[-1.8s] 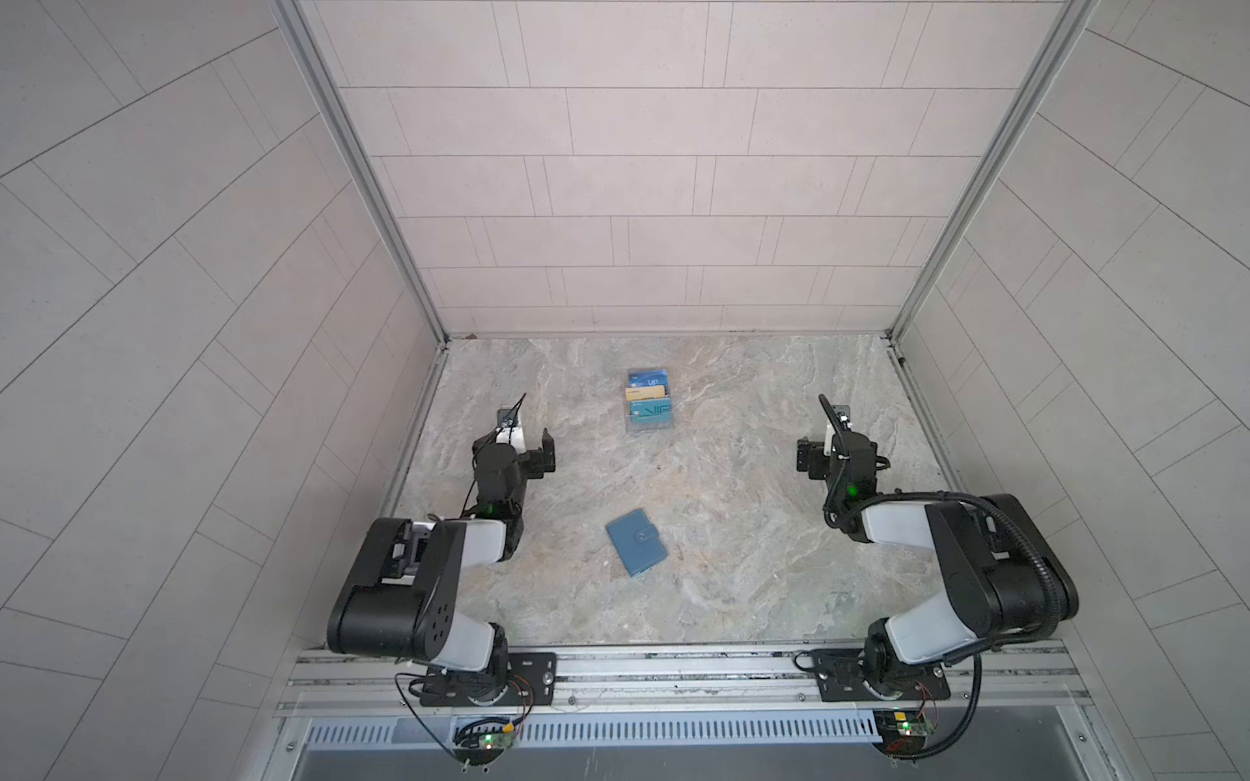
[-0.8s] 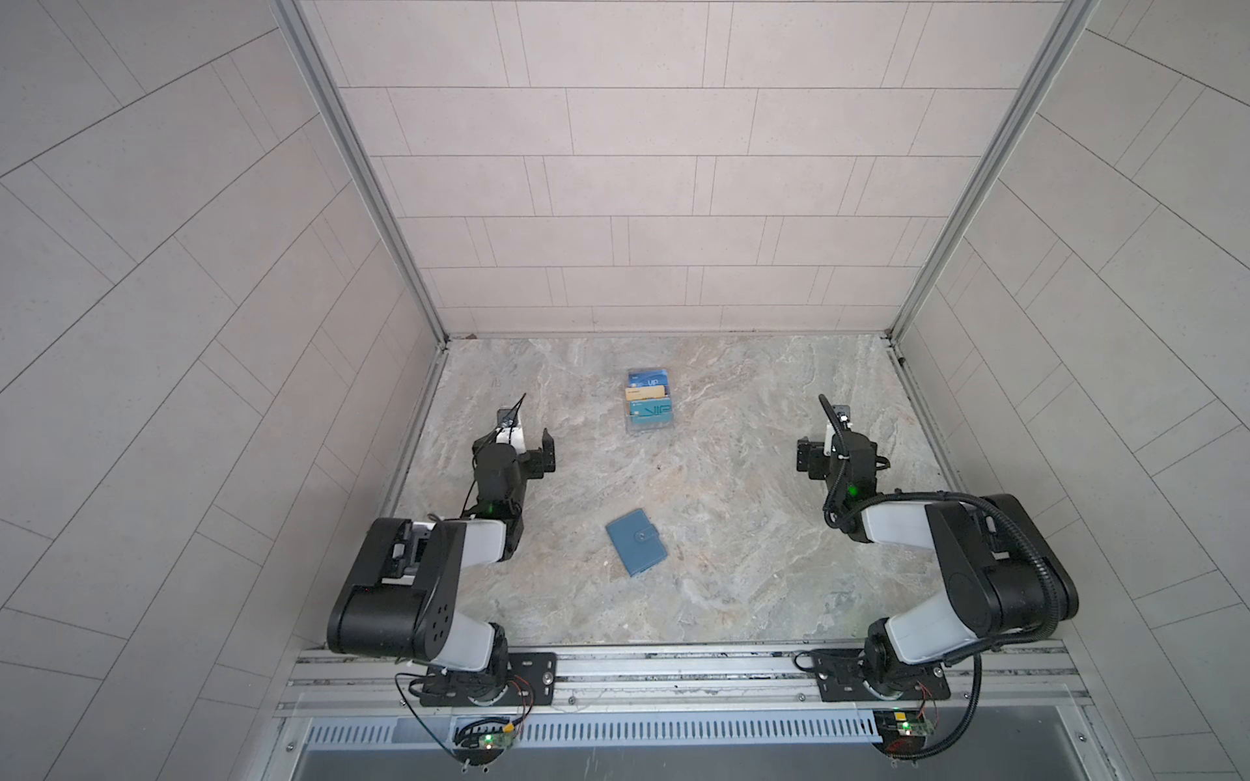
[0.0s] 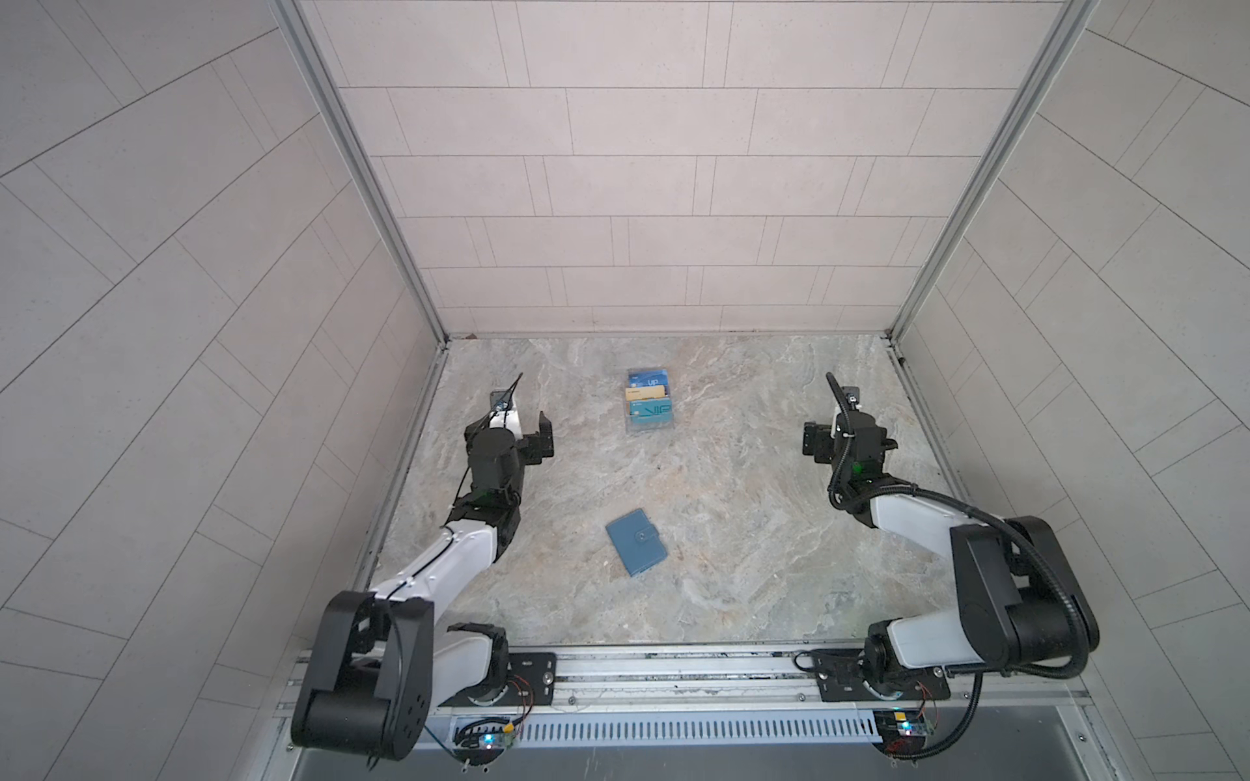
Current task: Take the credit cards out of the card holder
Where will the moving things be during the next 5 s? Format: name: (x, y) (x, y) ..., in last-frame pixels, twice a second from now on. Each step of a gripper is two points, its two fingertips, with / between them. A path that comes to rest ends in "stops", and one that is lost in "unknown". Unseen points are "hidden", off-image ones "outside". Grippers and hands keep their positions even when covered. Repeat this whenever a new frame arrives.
left gripper: (541, 410)/(543, 416) (529, 432)/(543, 424) (564, 468)/(572, 469) (599, 505)/(602, 514) (628, 536)/(626, 550) (636, 539)/(631, 549) (637, 540)/(632, 548) (634, 539)/(630, 546) stops
right gripper: (807, 422)/(812, 422) (807, 404)/(816, 400) (755, 449)/(763, 449) (703, 495)/(710, 498) (660, 532)/(666, 537) (650, 534)/(656, 540) (649, 528)/(654, 533) (654, 515)/(658, 521) (646, 510)/(651, 517) (627, 519)/(632, 527) (621, 519)/(627, 527)

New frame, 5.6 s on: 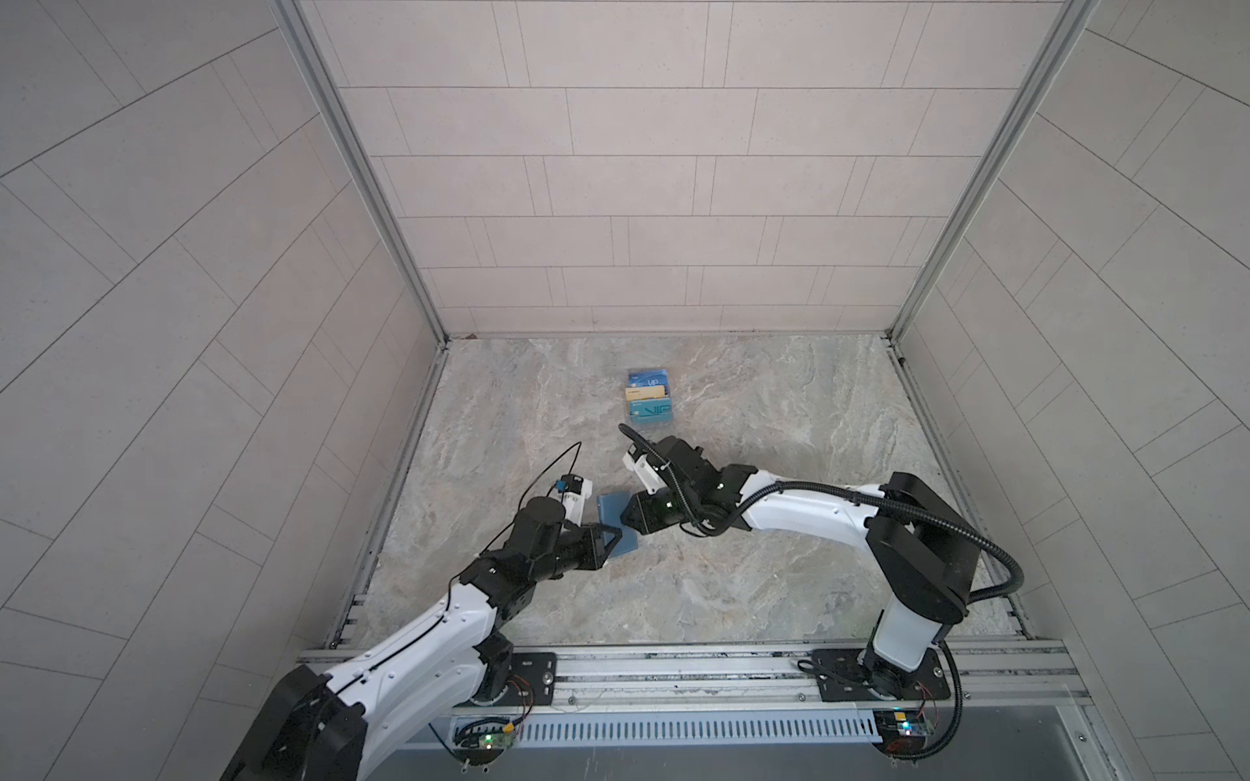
blue card holder: (619, 523) (619, 519) (652, 492) (672, 477) (681, 476) (687, 478) (672, 472) (668, 472) stops
left gripper: (623, 531)/(619, 539) (623, 529)/(619, 535) (654, 502)/(650, 508) (672, 490)/(668, 495) (680, 488)/(676, 493) (685, 488)/(681, 494) (672, 481)/(668, 487) (667, 482)/(663, 488) stops
right gripper: (619, 515)/(625, 523) (637, 519)/(643, 525) (678, 498)/(682, 504) (699, 487)/(700, 499) (706, 483)/(706, 496) (710, 481)/(710, 494) (701, 475)/(701, 484) (696, 476)/(698, 482) (691, 478)/(693, 484) stops

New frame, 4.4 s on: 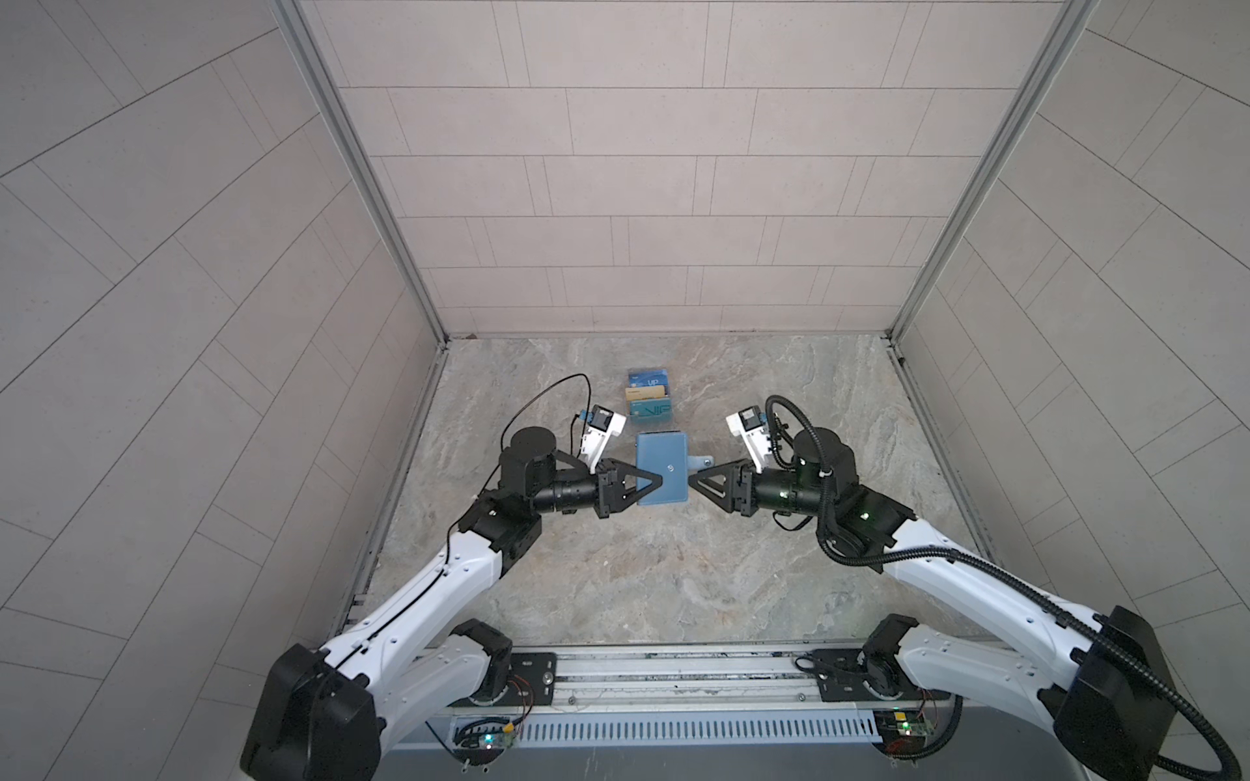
blue card holder: (664, 469) (663, 467) (662, 467) (662, 465) (662, 467) (679, 478) (695, 490) (694, 503) (691, 515) stops
left gripper: (664, 478)/(660, 484) (663, 478)/(659, 484) (662, 477)/(658, 483) (662, 475)/(658, 481) (662, 476)/(658, 482) (666, 489)/(662, 496) (670, 502)/(666, 510) (664, 503)/(661, 512) stops
right gripper: (687, 476)/(689, 482) (686, 475)/(688, 481) (684, 473)/(686, 484) (681, 470)/(683, 489) (680, 469)/(682, 492) (690, 478)/(693, 495) (701, 488)/(705, 498) (695, 496)/(700, 504) stops

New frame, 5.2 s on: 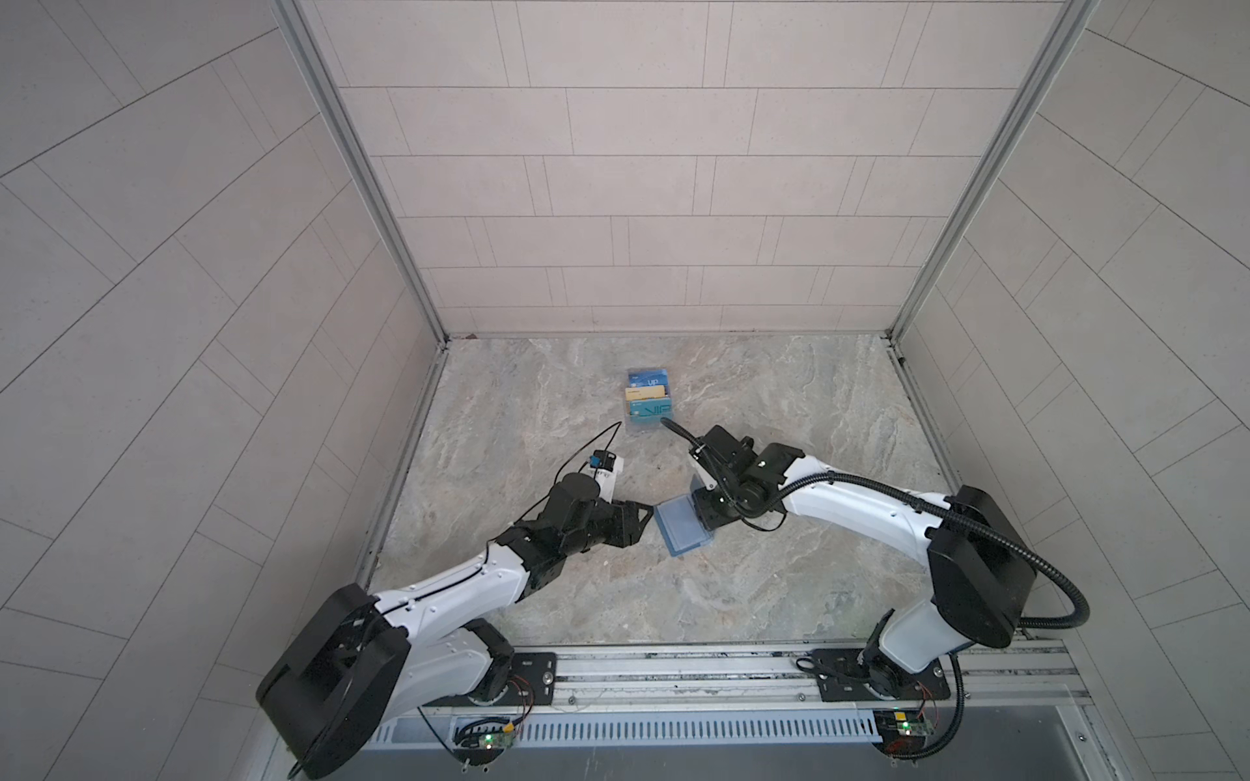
left gripper: (654, 508)/(652, 514) (650, 510)/(648, 515) (648, 510)/(646, 515) (646, 510)/(644, 515) (639, 512)/(637, 517) (641, 515)/(639, 521) (646, 519)/(644, 525) (644, 523)/(643, 529) stops
right gripper: (691, 496)/(697, 504) (707, 514)/(711, 521) (697, 543)/(701, 549) (723, 508)/(727, 514) (682, 521)/(687, 527) (705, 517)/(711, 523) (707, 531)/(713, 537) (703, 539)/(709, 545) (670, 519)/(676, 525) (650, 527)/(658, 543) (646, 527)/(658, 551)

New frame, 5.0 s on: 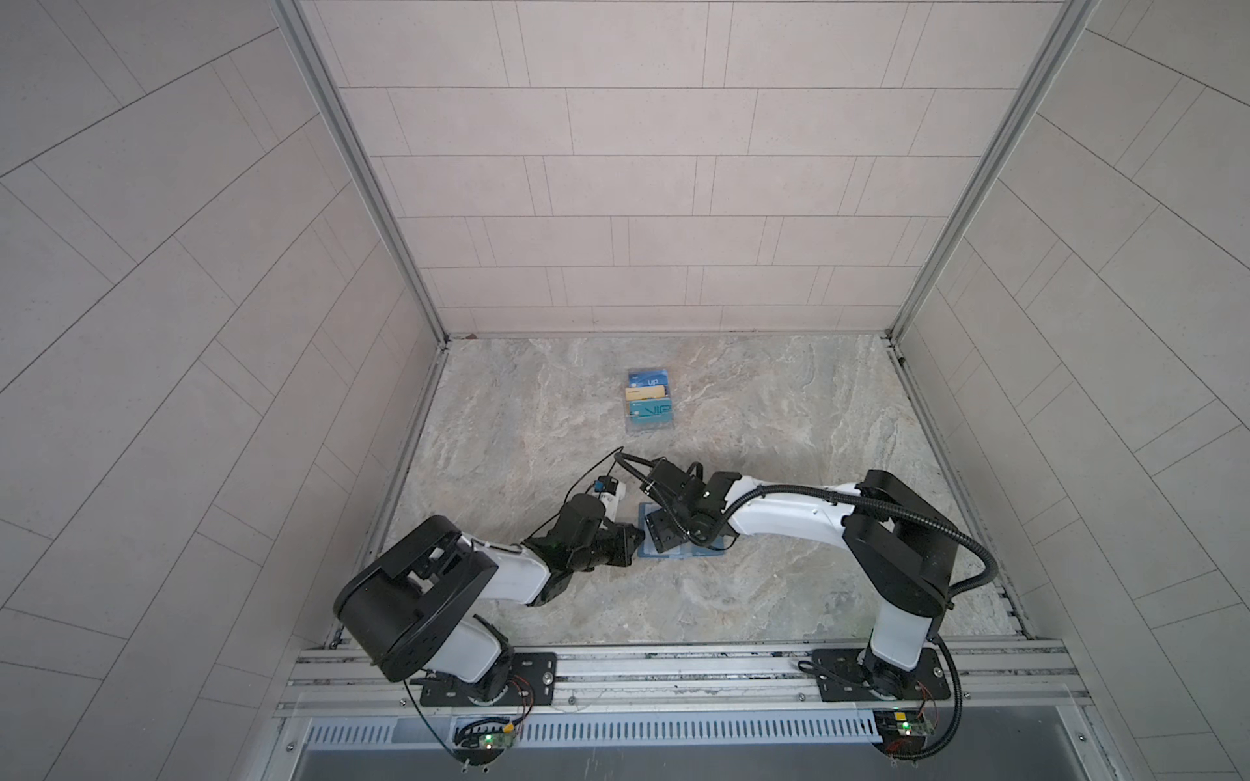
right gripper: (646, 527)/(658, 551) (639, 525)/(652, 553) (648, 527)/(662, 555) (666, 527)/(681, 552) (683, 526)/(697, 547) (690, 519)/(703, 541) (668, 519)/(678, 532) stops

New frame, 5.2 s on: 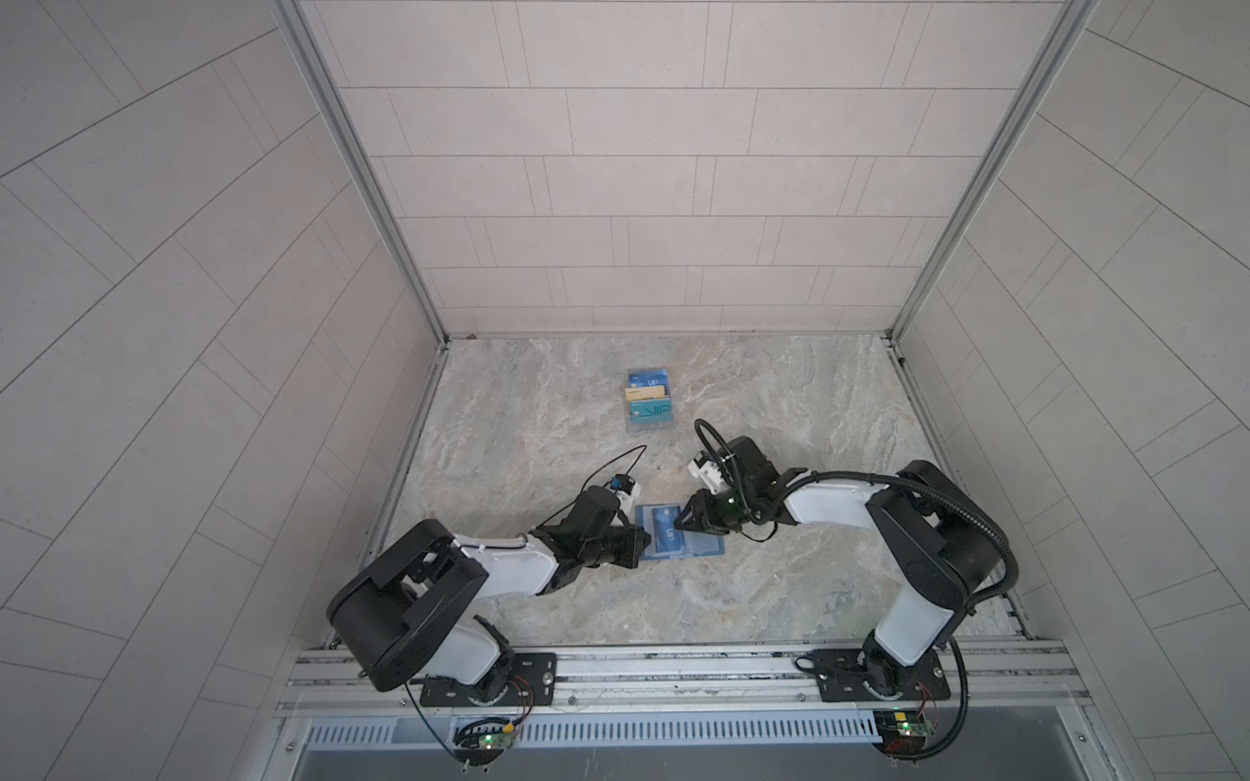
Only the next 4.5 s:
left gripper: (650, 535)/(648, 541) (650, 535)/(648, 541) (650, 535)/(648, 541) (650, 534)/(648, 540) (650, 532)/(648, 538) (654, 522)/(651, 530) stops

